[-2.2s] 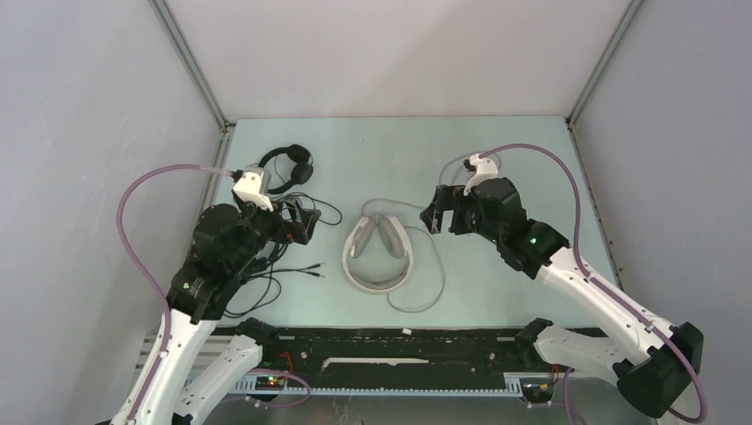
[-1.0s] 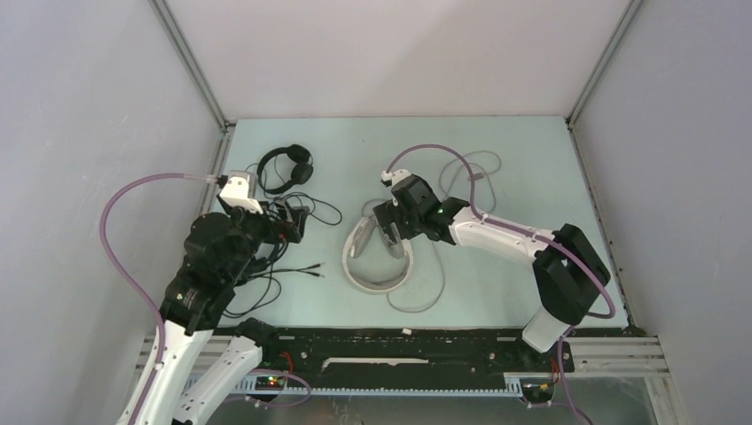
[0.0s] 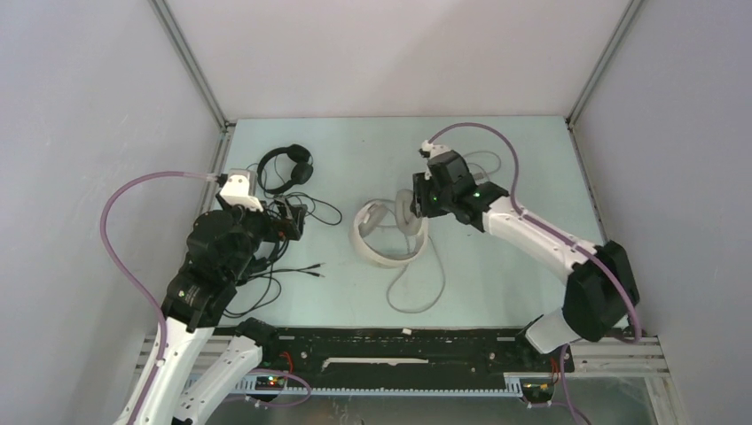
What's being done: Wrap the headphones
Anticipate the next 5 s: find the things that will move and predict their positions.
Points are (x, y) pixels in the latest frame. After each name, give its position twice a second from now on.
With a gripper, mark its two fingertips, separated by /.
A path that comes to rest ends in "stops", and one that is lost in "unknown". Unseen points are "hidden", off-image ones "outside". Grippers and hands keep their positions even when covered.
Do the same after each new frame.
white wired headphones: (390, 230) (394, 214) (396, 205) (403, 176) (398, 163) (398, 163) (394, 164) (388, 175) (382, 193) (376, 210) (375, 214)
robot's left gripper: (269, 202)/(305, 205) (282, 202)/(316, 207) (304, 200)/(334, 202) (329, 182)/(357, 181) (343, 178)/(377, 176) (345, 171)/(376, 166) (356, 172)/(366, 170) (342, 175)/(352, 175) (342, 179)/(350, 181) (341, 191)/(348, 194) (339, 191)/(346, 193)
robot's right gripper: (412, 209)/(423, 207) (420, 195)/(430, 195) (423, 192)/(433, 193) (430, 173)/(438, 179) (429, 167)/(437, 173) (428, 166)/(436, 173) (424, 166)/(433, 172) (418, 171)/(445, 177) (403, 202)/(428, 177) (392, 209)/(417, 183) (401, 204)/(411, 194)

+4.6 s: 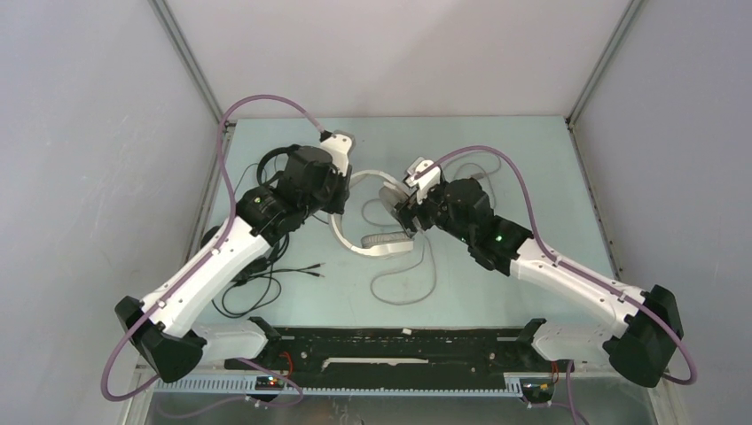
white wired headphones: (375, 215) (375, 214) (373, 215) (372, 215) (372, 217) (365, 205) (347, 188) (330, 162) (324, 148) (325, 148) (340, 178)
robot's left gripper: (341, 191)/(348, 194) (336, 190)/(346, 193) (323, 193)/(350, 203) (334, 196)/(345, 201) (335, 197)/(339, 199) (323, 186)/(324, 186) (296, 174)/(297, 174) (274, 154)/(274, 154) (256, 136)/(256, 136) (260, 141)/(260, 140) (258, 150)/(258, 150)
robot's right gripper: (393, 212)/(415, 188) (399, 204)/(410, 195) (401, 207)/(412, 199) (402, 208)/(412, 200) (403, 208)/(414, 201) (389, 213)/(411, 194) (391, 215)/(414, 186) (390, 225)/(409, 196) (374, 254)/(387, 225) (355, 263)/(367, 237) (361, 248)/(361, 248)

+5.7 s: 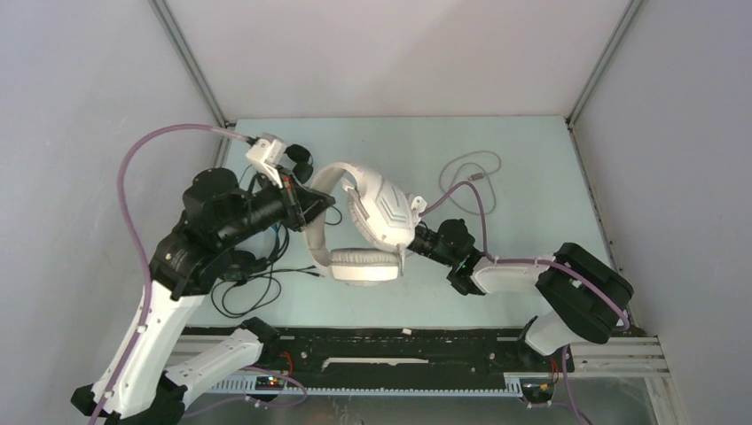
white wired headphones: (363, 222) (368, 252) (366, 270) (359, 264) (351, 252) (344, 239) (335, 218) (326, 198) (324, 191) (328, 178) (329, 177)
robot's left gripper: (333, 197)/(333, 197) (354, 223)/(355, 224) (350, 239)/(351, 239) (341, 245)/(341, 245) (316, 232)/(316, 232) (298, 219)/(298, 219) (284, 207)/(285, 207) (279, 201)/(279, 201) (277, 197)/(278, 197) (276, 184)/(276, 184) (278, 184)/(278, 184)
robot's right gripper: (366, 226)/(366, 226) (371, 213)/(371, 213) (385, 198)/(385, 198) (391, 188)/(391, 188) (391, 185)/(391, 185) (370, 222)/(370, 222) (344, 227)/(346, 224) (328, 234)/(329, 231) (335, 248)/(337, 242) (344, 264)/(349, 247) (334, 263)/(343, 238)

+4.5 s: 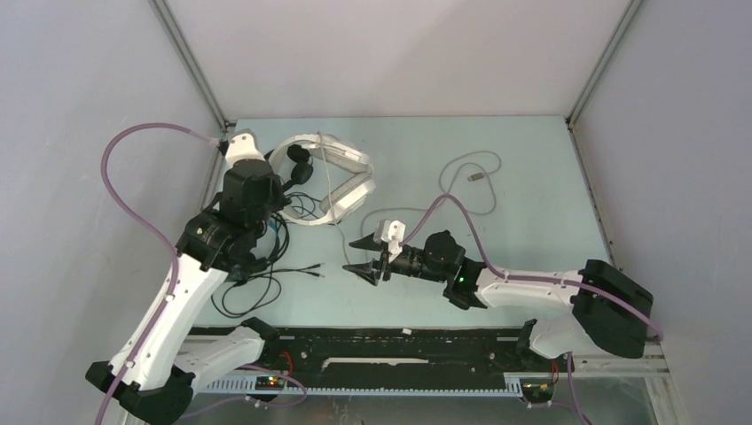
white wired headphones: (328, 177) (329, 177) (328, 174) (330, 174) (340, 183) (349, 192) (353, 212) (351, 232) (350, 247) (347, 237) (341, 233)
robot's left gripper: (276, 184)/(276, 184) (278, 184)/(278, 184) (278, 180)/(278, 180) (283, 181)/(283, 181) (286, 181)/(286, 181) (308, 189)/(308, 189) (325, 200)/(325, 200) (326, 206)/(326, 206) (331, 202)/(331, 202) (328, 187)/(328, 187) (315, 186)/(315, 186)
robot's right gripper: (342, 265)/(348, 245) (334, 264)/(343, 239) (335, 275)/(341, 255) (334, 273)/(338, 257) (333, 262)/(334, 262) (358, 231)/(358, 231) (376, 212)/(377, 211) (390, 205)/(390, 205) (389, 211)/(389, 211) (394, 216)/(394, 216) (379, 213)/(379, 213)

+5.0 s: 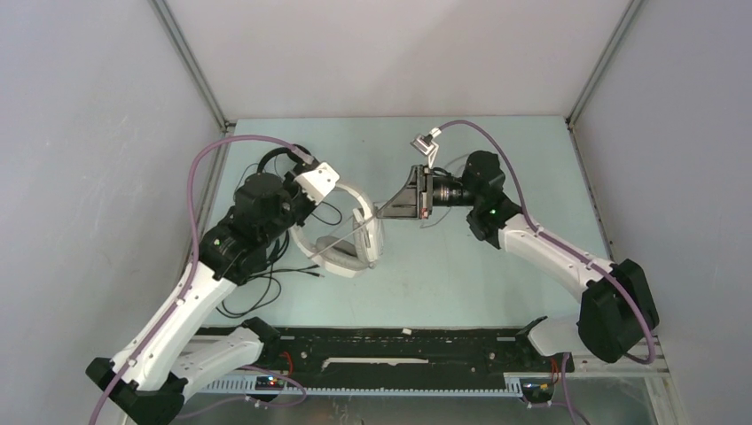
white wired headphones: (341, 232) (337, 223) (331, 209) (326, 196) (322, 184) (326, 184) (330, 183) (332, 183) (334, 182) (337, 185) (342, 190)
robot's left gripper: (313, 187)/(313, 187) (295, 192)/(295, 192) (289, 198)/(289, 198) (275, 192)/(276, 192) (274, 190)/(275, 190) (279, 190)/(279, 190) (286, 193)/(286, 192) (289, 192)/(289, 192) (292, 191)/(292, 191) (293, 191)/(293, 191) (303, 192)/(303, 192)
robot's right gripper: (377, 213)/(377, 213) (355, 211)/(355, 211) (340, 219)/(339, 218) (337, 231)/(338, 228) (330, 247)/(331, 243) (336, 257)/(338, 250) (344, 263)/(346, 254) (343, 262)/(346, 250) (356, 264)/(358, 257) (362, 251)/(362, 251) (363, 245)/(363, 245)

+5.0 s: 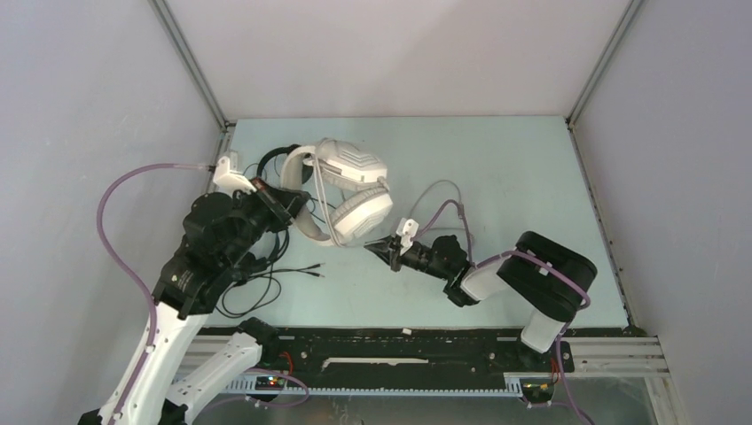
white wired headphones: (342, 190) (360, 208) (363, 215) (360, 231) (356, 251) (352, 265) (351, 249) (349, 240) (345, 233) (345, 219) (344, 204)
robot's left gripper: (308, 193)/(308, 193) (339, 202)/(339, 202) (343, 204)/(343, 204) (344, 217)/(344, 217) (338, 230)/(338, 230) (331, 214)/(331, 214) (324, 202)/(324, 202) (316, 198)/(316, 198) (309, 197)/(309, 198) (304, 195)/(304, 195) (298, 188)/(298, 188)
robot's right gripper: (365, 242)/(365, 242) (374, 237)/(374, 234) (375, 242)/(375, 241) (386, 228)/(386, 228) (391, 224)/(391, 224) (403, 242)/(403, 242) (390, 242)/(390, 242) (378, 239)/(378, 239) (362, 233)/(362, 233) (354, 229)/(354, 229) (349, 226)/(349, 225)

